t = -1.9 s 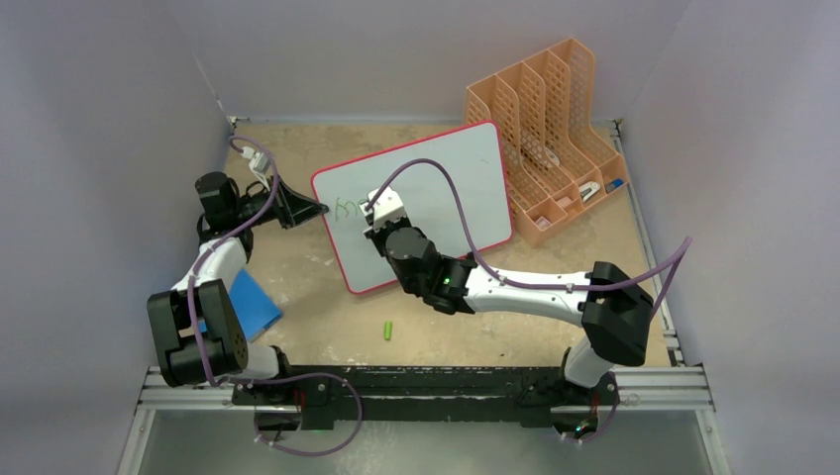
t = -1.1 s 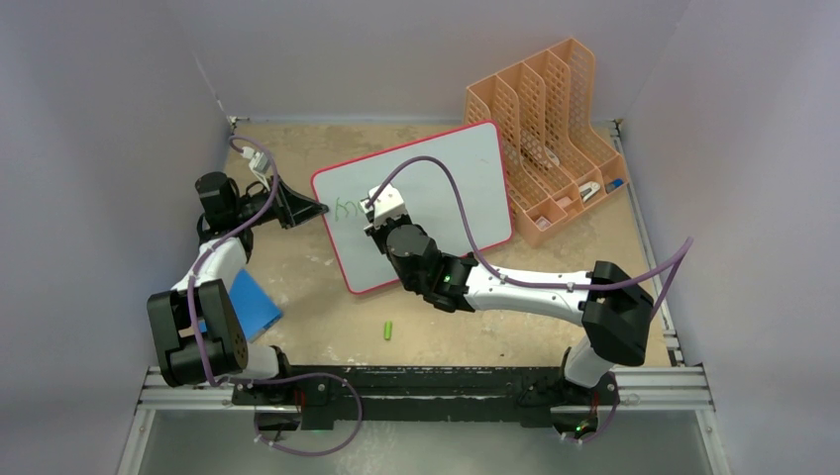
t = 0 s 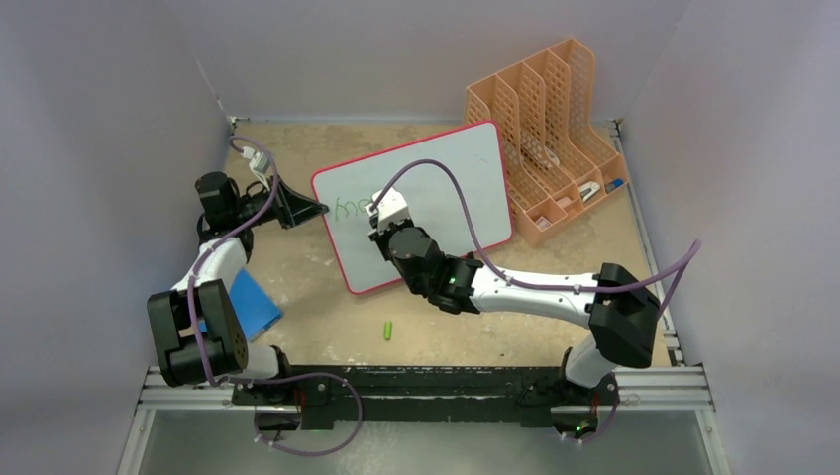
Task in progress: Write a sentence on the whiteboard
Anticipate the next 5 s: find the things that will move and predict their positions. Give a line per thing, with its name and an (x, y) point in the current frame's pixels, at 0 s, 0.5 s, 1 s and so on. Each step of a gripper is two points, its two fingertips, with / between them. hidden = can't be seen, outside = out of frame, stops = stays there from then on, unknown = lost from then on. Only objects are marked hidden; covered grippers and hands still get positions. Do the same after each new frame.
white marker with green tip: (374, 215) (375, 215) (381, 209) (388, 204) (387, 200) (382, 199) (384, 203) (386, 206) stops
robot's right gripper: (381, 218)/(384, 216) (382, 218)/(385, 217) (386, 211)/(389, 210) (390, 201)/(393, 200) (386, 194)/(389, 193) (384, 195)/(387, 194) (384, 197)/(387, 195) (386, 207)/(389, 206) stops

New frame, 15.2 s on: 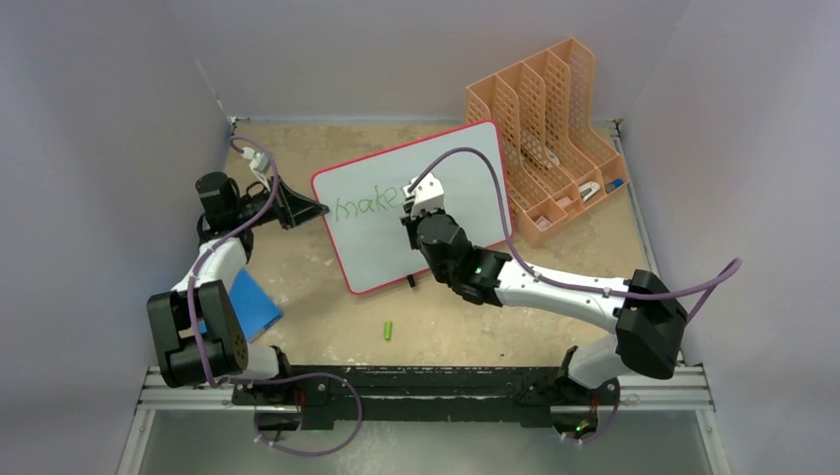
white marker with green tip: (411, 206) (417, 207) (429, 199) (443, 189) (436, 193) stops
robot's right gripper: (411, 209)/(415, 208) (414, 205)/(417, 204) (432, 202)/(435, 201) (442, 184)/(445, 183) (434, 188)/(437, 187) (432, 185)/(435, 184) (433, 186)/(436, 185) stops

